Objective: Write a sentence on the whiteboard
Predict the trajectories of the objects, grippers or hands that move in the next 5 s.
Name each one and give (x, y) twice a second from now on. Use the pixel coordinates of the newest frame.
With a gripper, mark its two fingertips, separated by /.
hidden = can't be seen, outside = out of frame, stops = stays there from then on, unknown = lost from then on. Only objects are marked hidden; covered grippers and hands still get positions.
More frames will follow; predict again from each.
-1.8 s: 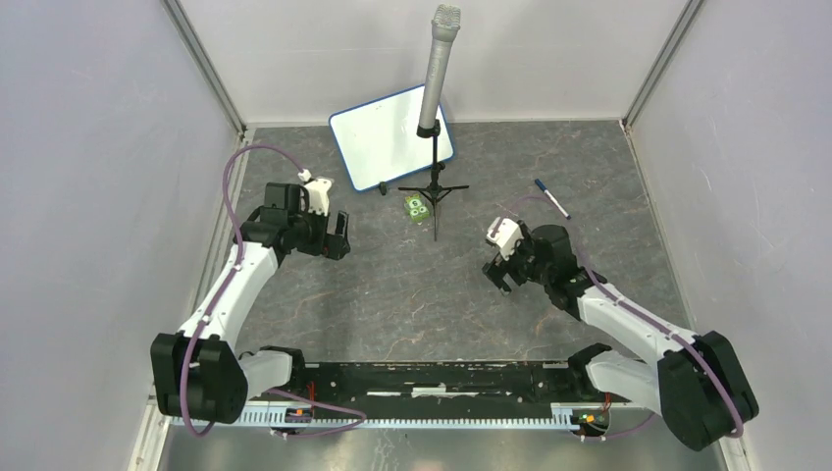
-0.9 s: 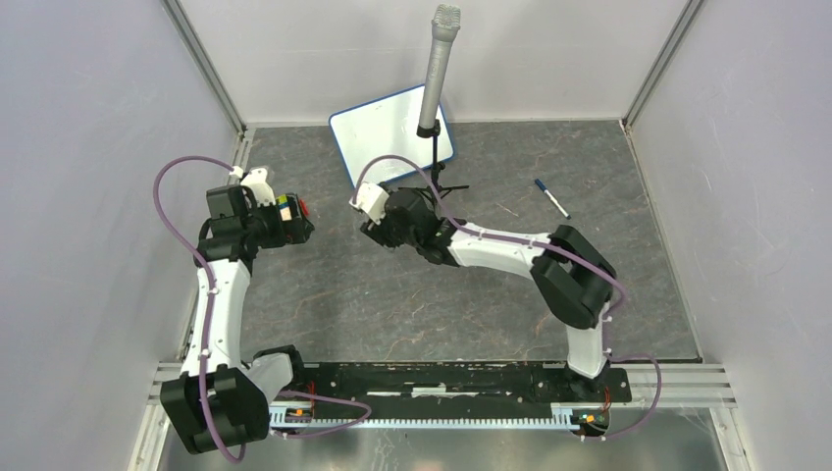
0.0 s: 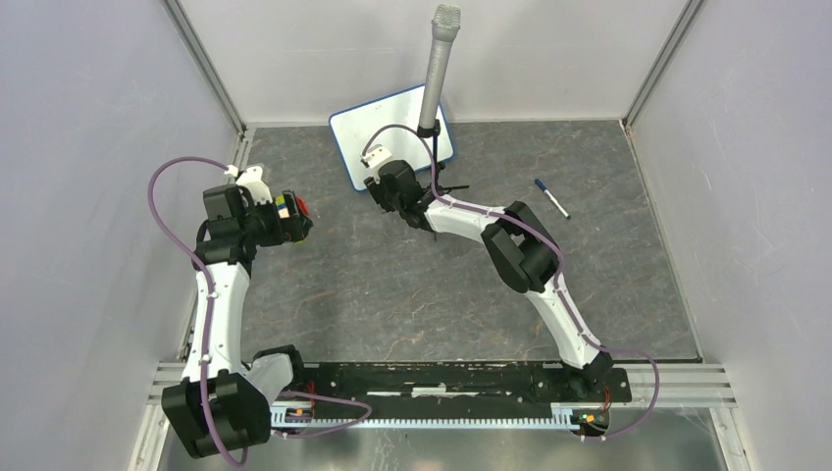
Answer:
blue-framed whiteboard: (391, 138) (391, 138) (390, 138) (384, 137) (363, 160) (341, 190) (331, 204) (333, 222) (351, 242) (360, 253) (360, 254)
robot's left gripper: (276, 227)/(310, 222) (276, 227)/(310, 222) (276, 226)/(310, 220) (277, 227)/(310, 221) (275, 227)/(309, 221) (263, 231)/(297, 221) (258, 231)/(291, 220) stops
robot's right gripper: (379, 196)/(392, 187) (381, 199)/(392, 192) (380, 193)/(389, 187) (382, 191)/(382, 191) (370, 204)/(371, 204) (363, 245)/(364, 244) (357, 253)/(358, 252) (369, 270)/(369, 269) (393, 296)/(393, 296) (392, 324)/(400, 305) (408, 288)/(415, 270)

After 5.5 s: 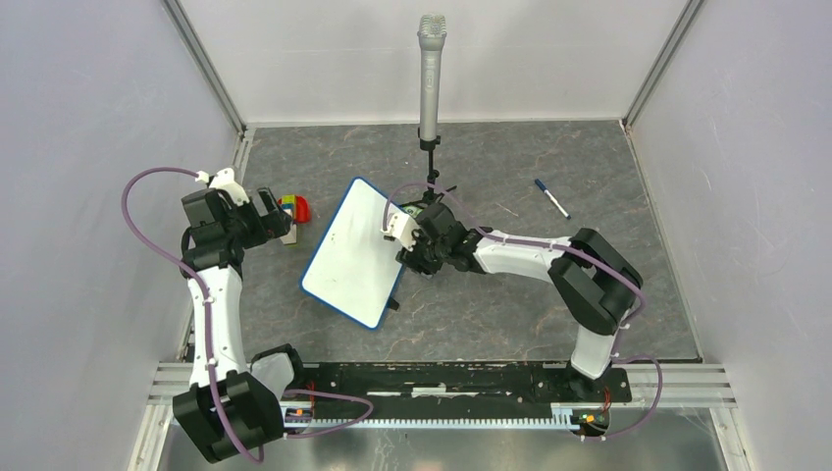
blue-framed whiteboard: (360, 254) (360, 254) (361, 257) (382, 276) (408, 280) (435, 269) (455, 260) stops
robot's left gripper: (256, 228)/(289, 217) (257, 228)/(290, 217) (257, 228)/(290, 217) (257, 228)/(290, 217) (257, 228)/(290, 217) (257, 228)/(290, 217) (255, 229)/(288, 217) (258, 221)/(291, 211) (287, 218)/(319, 220) (299, 210)/(332, 212) (293, 203)/(327, 200)
robot's right gripper: (414, 268)/(421, 250) (413, 257)/(421, 240) (417, 255)/(419, 251) (439, 280)/(441, 276) (467, 293)/(470, 290) (488, 292)/(492, 290) (502, 299)/(506, 297) (496, 315)/(523, 304) (488, 281)/(510, 251) (547, 203)/(574, 184) (552, 213)/(573, 199)

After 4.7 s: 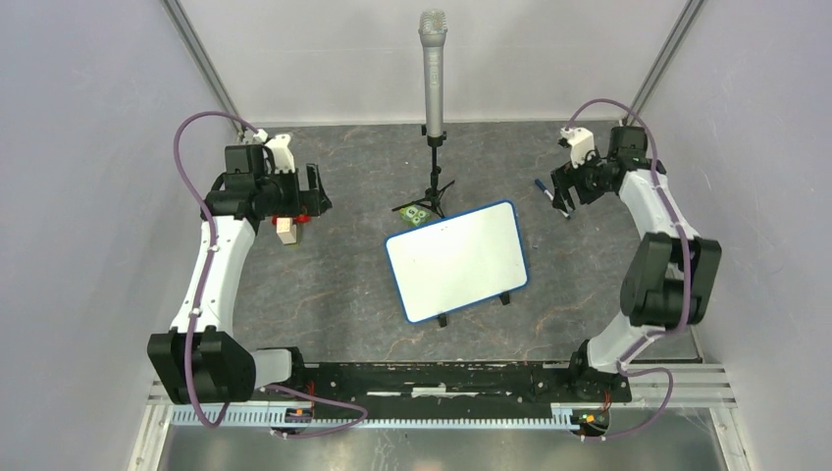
white marker pen: (553, 199) (553, 199) (553, 201) (540, 207) (500, 218) (474, 255) (465, 289) (461, 290) (453, 270) (455, 247) (453, 250)
blue marker cap: (539, 185) hidden hidden (525, 195) (483, 206) (454, 244) (445, 275) hidden hidden (429, 251) (428, 255)
robot's left gripper: (296, 205)/(330, 204) (294, 203)/(328, 201) (302, 204)/(336, 206) (314, 194)/(345, 206) (346, 185)/(369, 217) (408, 216)/(405, 262) (435, 248)/(420, 281) (433, 275)/(432, 277) (417, 264)/(417, 265) (428, 262)/(428, 263) (430, 264)/(430, 265)
robot's right gripper: (554, 204)/(578, 188) (549, 208)/(568, 194) (552, 208)/(560, 202) (566, 204)/(566, 204) (522, 193)/(522, 193) (476, 271)/(476, 271) (466, 294)/(466, 294) (466, 297)/(465, 291) (483, 260)/(488, 228) (466, 255)/(467, 223) (453, 245)/(453, 221)

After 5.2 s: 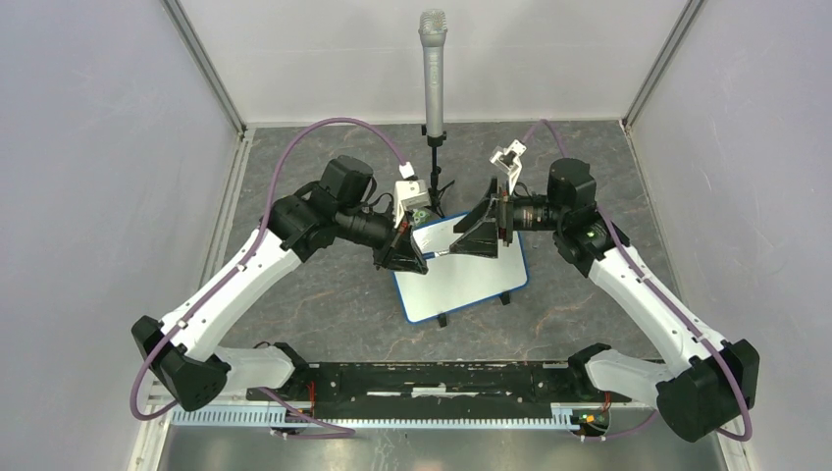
white marker pen: (452, 251) (450, 256) (451, 253) (451, 253) (452, 256) (452, 259) (452, 262) (459, 252) (475, 241) (487, 250) (493, 255)
blue marker cap: (428, 256) (424, 260) (423, 259) (424, 260) (425, 262) (426, 264) (426, 266) (420, 268) (384, 249) (345, 215) (331, 264)
robot's left gripper: (427, 267)/(428, 268) (423, 273)/(424, 274) (423, 270)/(423, 271) (423, 271)/(423, 272) (425, 273)/(425, 274) (425, 275)/(425, 276) (425, 278)/(426, 279) (426, 275)/(426, 276) (399, 276)/(400, 276) (336, 231)/(337, 231) (328, 256)/(330, 257)
robot's right gripper: (450, 247)/(454, 229) (449, 246)/(451, 232) (454, 257)/(451, 248) (452, 264)/(448, 256) (450, 269)/(448, 263) (446, 266)/(444, 260) (445, 265)/(444, 264) (449, 260)/(448, 259) (477, 239)/(477, 237) (489, 250)/(490, 248) (494, 253)/(495, 251)

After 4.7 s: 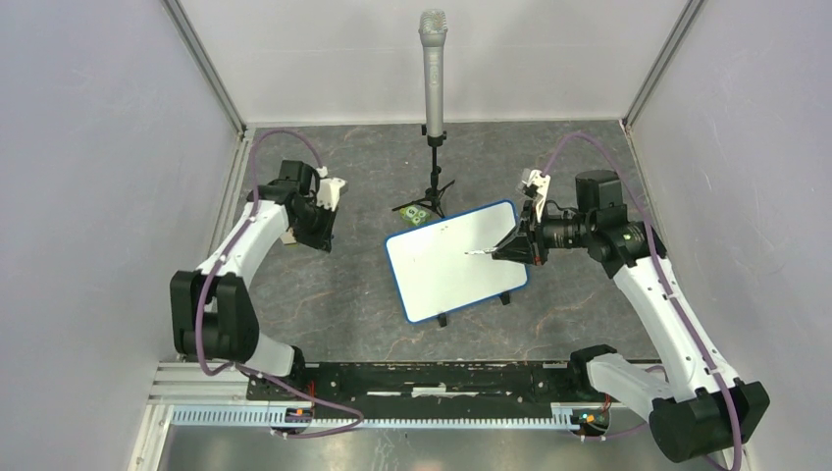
white marker pen: (491, 252) (494, 258) (494, 258) (494, 258) (496, 255) (497, 255) (496, 256) (483, 259) (473, 259) hidden hidden
robot's left gripper: (328, 248)/(329, 249) (329, 261)/(332, 263) (327, 263)/(335, 268) (348, 220)/(360, 227) (389, 210)/(398, 214) (401, 233)/(405, 235) (404, 240)/(406, 240) (388, 221)/(403, 236) (427, 256)/(433, 284) (442, 267)/(445, 290) (445, 278)/(445, 279)
robot's right gripper: (493, 252)/(494, 250) (494, 256)/(495, 254) (494, 258)/(495, 255) (495, 257)/(496, 255) (497, 255)/(498, 253) (497, 255)/(498, 253) (496, 256)/(497, 254) (489, 257)/(490, 255) (463, 262)/(463, 260) (459, 267)/(459, 265) (457, 272)/(457, 268)

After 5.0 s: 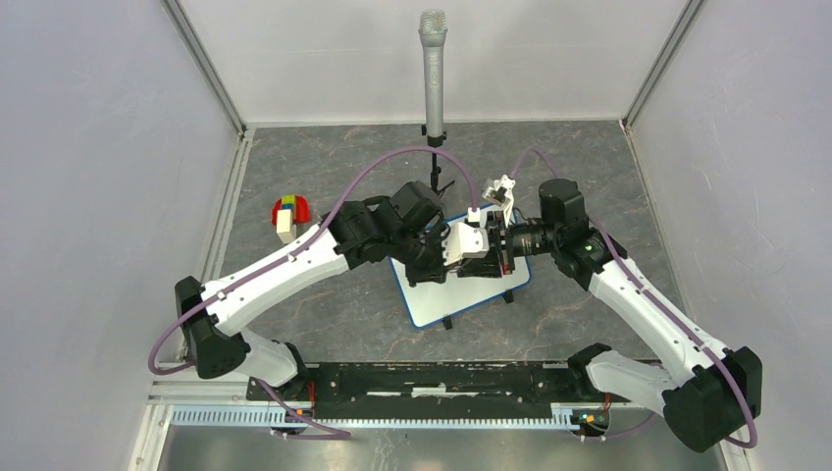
white marker pen: hidden hidden hidden (466, 263) (466, 263) (453, 263) (436, 256) (429, 249) (427, 247) stops
robot's left gripper: (445, 278)/(445, 279) (446, 278)/(446, 279) (445, 278)/(446, 279) (430, 247)/(437, 280) (353, 216)/(378, 240) (363, 245)/(383, 256) (381, 249)/(389, 252) (396, 248)/(398, 248) stops
robot's right gripper: (457, 272)/(457, 267) (457, 273)/(458, 264) (457, 268)/(457, 266) (460, 268)/(460, 266) (469, 260)/(469, 257) (452, 264)/(452, 261) (426, 253)/(427, 250) (424, 249)/(425, 246) (423, 250)/(424, 247) (417, 248)/(417, 245) (415, 247)/(416, 244)

